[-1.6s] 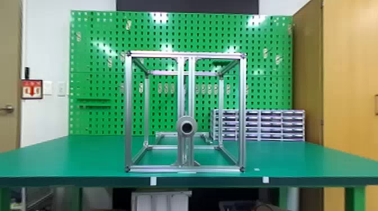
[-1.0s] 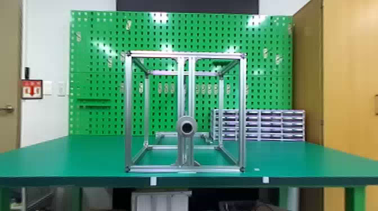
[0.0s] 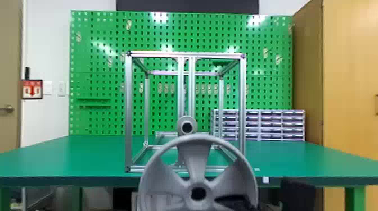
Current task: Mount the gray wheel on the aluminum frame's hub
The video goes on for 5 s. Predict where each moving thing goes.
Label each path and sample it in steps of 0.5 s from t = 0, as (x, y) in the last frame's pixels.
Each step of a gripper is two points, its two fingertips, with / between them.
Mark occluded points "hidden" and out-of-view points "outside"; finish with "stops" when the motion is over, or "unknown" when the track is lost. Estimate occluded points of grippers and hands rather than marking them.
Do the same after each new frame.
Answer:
gray five-spoke wheel: (198, 193) (195, 164) (192, 142) (191, 136) (194, 140) (196, 140) (197, 140) (196, 141) (193, 143) (190, 144) (188, 144)
left gripper: outside outside outside outside outside outside outside outside outside (152, 154)/(130, 163) (149, 147)/(126, 155)
right gripper: (243, 203)/(255, 206) (237, 175)/(249, 178) (233, 153)/(244, 155) (232, 146)/(243, 148) (234, 148)/(244, 151) (235, 148)/(246, 150) (235, 148)/(246, 151) (233, 149)/(244, 152) (229, 151)/(240, 153) (227, 152)/(237, 154) (225, 153)/(235, 155)

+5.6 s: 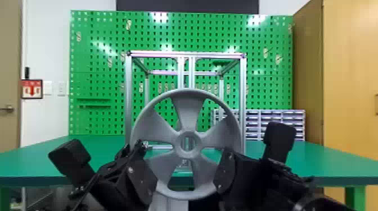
gray five-spoke wheel: (186, 144) (185, 142) (186, 138) (186, 134) (186, 132) (187, 130) stops
left gripper: (143, 144)/(130, 147) (142, 143)/(131, 146) (142, 138)/(132, 141) (143, 133)/(133, 136) (145, 131)/(135, 134) (146, 130)/(136, 133) (146, 129)/(137, 132) (147, 129)/(137, 132) (148, 129)/(138, 132) (150, 129)/(139, 132) (151, 129)/(136, 134)
right gripper: (223, 152)/(234, 154) (223, 151)/(233, 153) (222, 147)/(232, 149) (221, 143)/(231, 145) (220, 139)/(230, 141) (220, 136)/(230, 138) (220, 134)/(230, 136) (219, 133)/(229, 135) (218, 132)/(228, 135) (220, 133)/(230, 135) (221, 133)/(233, 136)

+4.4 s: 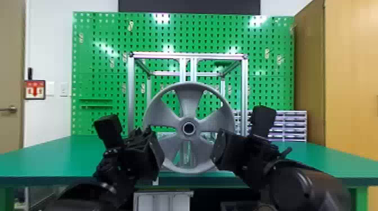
left gripper: (150, 128)/(140, 131) (151, 129)/(137, 134) (152, 129)/(134, 136) (153, 130)/(131, 138) (155, 130)/(131, 138) (156, 130)/(130, 138) (154, 130)/(126, 138) (144, 136)/(108, 140) outside outside outside
right gripper: (219, 133)/(229, 135) (221, 133)/(233, 136) (223, 134)/(236, 137) (224, 135)/(239, 138) (222, 136)/(242, 139) (221, 136)/(244, 138) (223, 137)/(247, 139) (232, 142)/(260, 147) outside outside outside

